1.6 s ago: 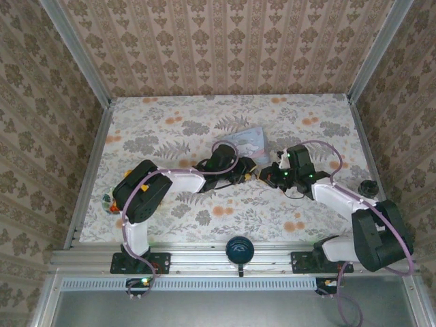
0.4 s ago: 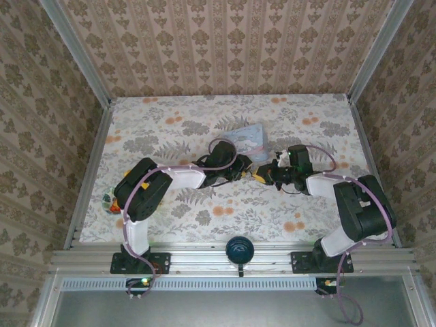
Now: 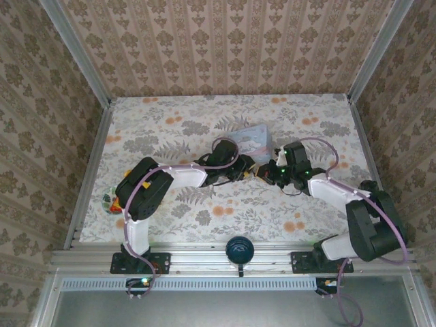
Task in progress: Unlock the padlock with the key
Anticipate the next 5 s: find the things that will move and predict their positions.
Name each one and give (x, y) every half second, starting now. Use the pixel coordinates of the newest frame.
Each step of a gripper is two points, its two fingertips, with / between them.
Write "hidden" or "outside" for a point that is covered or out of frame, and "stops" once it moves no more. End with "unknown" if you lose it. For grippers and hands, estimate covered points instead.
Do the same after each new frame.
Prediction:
robot's left gripper: (251, 171)/(255, 166) (253, 173)/(256, 167) (251, 171)/(255, 166) (250, 171)/(254, 166) (253, 172)/(256, 166) (254, 173)/(257, 168) (242, 176)/(247, 171) (245, 173)/(250, 168) (247, 175)/(252, 172) stops

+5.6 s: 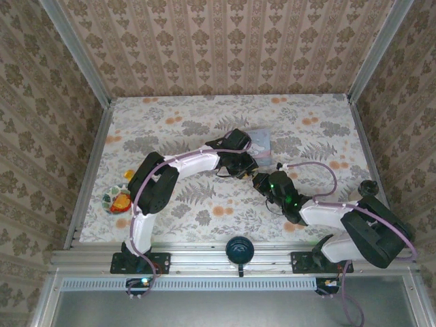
small padlock: (250, 174) (251, 174) (252, 174) (253, 174) (253, 173) (253, 173) (254, 171) (255, 169) (256, 166) stops
small key: (254, 178) (256, 177) (257, 177) (258, 177) (259, 177) (258, 176) (258, 175) (258, 174) (259, 172) stops
robot's left gripper: (250, 174)/(255, 170) (253, 175)/(258, 171) (253, 175)/(258, 171) (254, 175)/(259, 171) (255, 174)/(260, 170) (255, 174)/(260, 170) (255, 174)/(260, 170) (249, 180)/(263, 168) (240, 178)/(251, 169) (244, 162)/(252, 155) (247, 168)/(254, 161)
robot's right gripper: (256, 176)/(256, 177) (255, 172)/(260, 176) (259, 169)/(264, 174) (261, 175)/(267, 180) (261, 178)/(268, 181) (258, 177)/(262, 179) (258, 177)/(259, 177) (257, 173)/(257, 174) (259, 172)/(260, 172) stops

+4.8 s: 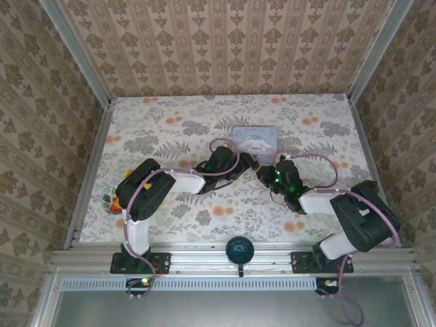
light blue tin box: (255, 144) (255, 144) (255, 143) (255, 143) (255, 145) (254, 146) (255, 152) stops
small padlock: (255, 165) (255, 165) (255, 163) (255, 163) (253, 165) (251, 168) (247, 174) stops
small key: (259, 170) (258, 170) (258, 170) (258, 169) (257, 170) (255, 172) (252, 178) stops
robot's left gripper: (245, 167)/(252, 160) (248, 171)/(255, 164) (253, 167)/(257, 162) (254, 165)/(256, 163) (254, 163)/(255, 162) (251, 169)/(252, 168) (250, 175)/(251, 174) stops
robot's right gripper: (259, 170)/(259, 170) (258, 171)/(258, 171) (257, 170)/(257, 170) (258, 170)/(259, 171) (262, 168)/(264, 170) (266, 181)/(268, 181) (259, 183)/(263, 182) (252, 180)/(258, 179) (251, 182)/(257, 180) (252, 180)/(256, 179) (254, 178)/(255, 177)

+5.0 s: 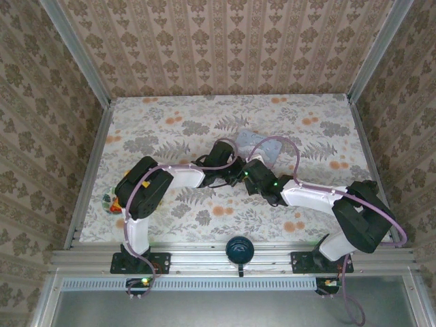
small padlock: (244, 173) (246, 173) (248, 172) (249, 172) (253, 168) (257, 168) (258, 168) (262, 171) (266, 174) (264, 178) (260, 179)
small key: (249, 177) (251, 176) (254, 175) (256, 174) (258, 172) (260, 172) (262, 172) (265, 175) (270, 178) (270, 180) (265, 181)
robot's left gripper: (252, 174)/(253, 173) (252, 173)/(252, 172) (252, 173)/(253, 172) (253, 174)/(256, 170) (247, 180)/(257, 168) (230, 148)/(249, 139) (221, 128)/(243, 131) (217, 139)/(238, 144) (217, 157)/(239, 162) (217, 161)/(239, 164) (219, 155)/(242, 157)
robot's right gripper: (254, 178)/(255, 177) (254, 176)/(255, 176) (255, 176)/(255, 176) (257, 174)/(257, 174) (258, 172)/(258, 172) (259, 172)/(260, 172) (261, 173)/(261, 173) (264, 175)/(264, 175) (270, 180)/(270, 180) (271, 183)/(276, 185) (262, 177)/(274, 180)

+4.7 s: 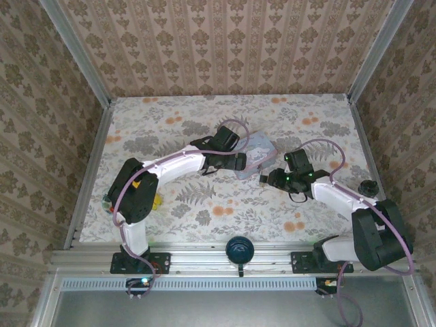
light blue tin box: (253, 155) (251, 155) (251, 155) (251, 155) (251, 155) (250, 154) (249, 153) (245, 152) (242, 151) stops
small padlock: (264, 179) (258, 179) (259, 179) (260, 179) (261, 179) (262, 177) (262, 174) (261, 169) (260, 164) (259, 161) (258, 159)
small key: (270, 181) (262, 181) (262, 182) (263, 182) (264, 181) (265, 180) (265, 177) (265, 171) (264, 165) (264, 162) (263, 160)
robot's right gripper: (271, 180)/(279, 183) (258, 177)/(271, 179) (259, 179)/(270, 180) (262, 179)/(269, 180) (262, 179)/(268, 180) (262, 179)/(268, 179) (262, 175)/(268, 176) (262, 168)/(267, 169) (261, 163)/(267, 165) (261, 159)/(267, 161) (261, 156)/(267, 158)

